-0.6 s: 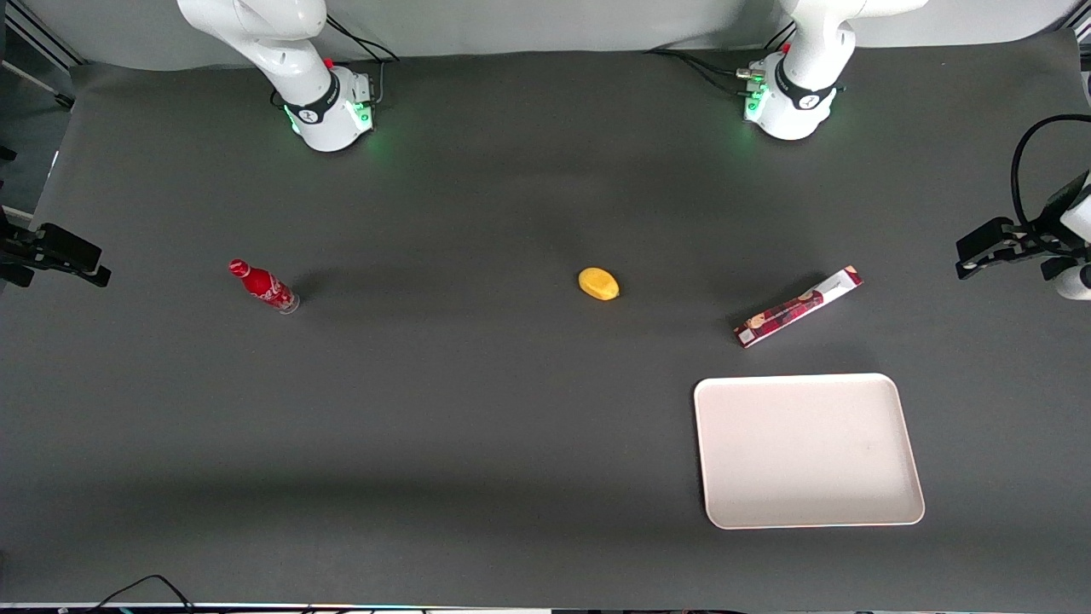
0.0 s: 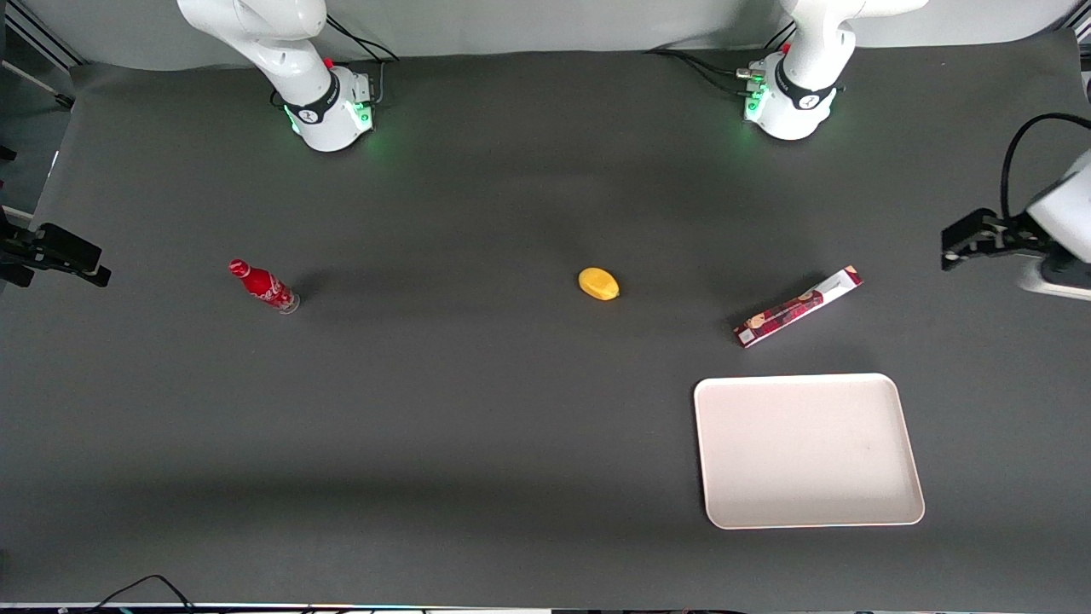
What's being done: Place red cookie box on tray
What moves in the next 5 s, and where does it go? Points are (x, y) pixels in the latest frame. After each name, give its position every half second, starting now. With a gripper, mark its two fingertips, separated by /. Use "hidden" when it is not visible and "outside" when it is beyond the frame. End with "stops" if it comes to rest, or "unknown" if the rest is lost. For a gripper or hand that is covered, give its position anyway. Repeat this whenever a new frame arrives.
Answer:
red cookie box: (798, 307) (798, 307) (798, 307) (798, 307) (798, 307) (798, 307) (801, 309) (827, 310) (864, 310) (942, 358) (992, 413)
gripper: (946, 266)/(1024, 277) (868, 256)/(926, 286) (828, 266)/(875, 297) (795, 272)/(835, 302) (776, 284)/(813, 314) (769, 293)/(800, 319) (785, 307)/(790, 311) (794, 311)/(797, 313) (848, 319)/(852, 321) (937, 333)/(942, 335) (991, 439)/(997, 439)

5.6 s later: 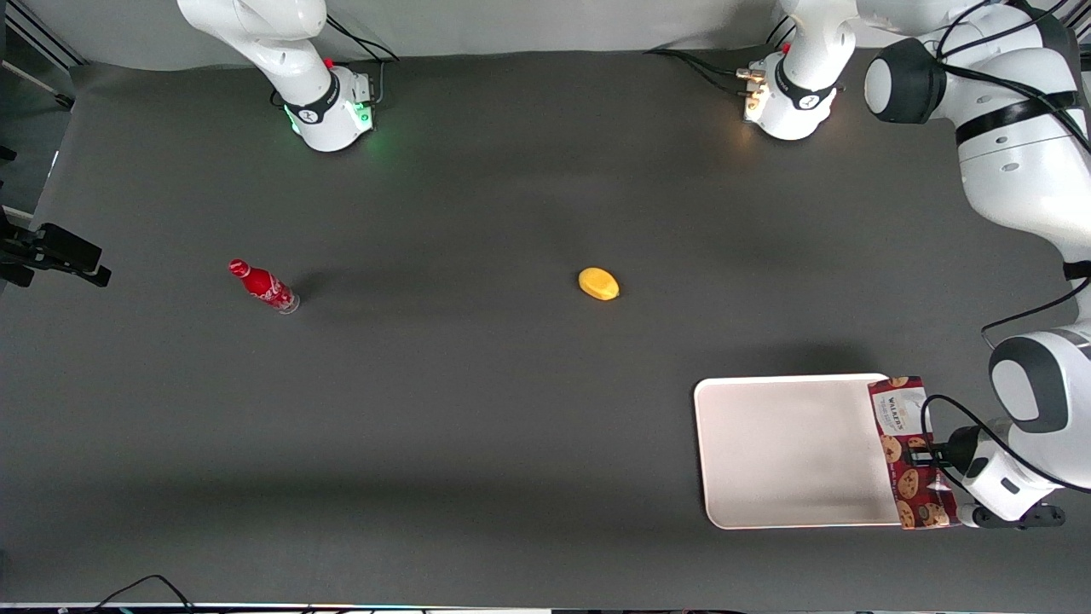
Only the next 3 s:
gripper: (906, 458)/(909, 458) (899, 449)/(902, 448) (898, 449)/(902, 449) (894, 453)/(924, 451) (924, 452)/(977, 450) (960, 367)/(1022, 367) (943, 264)/(1018, 268)

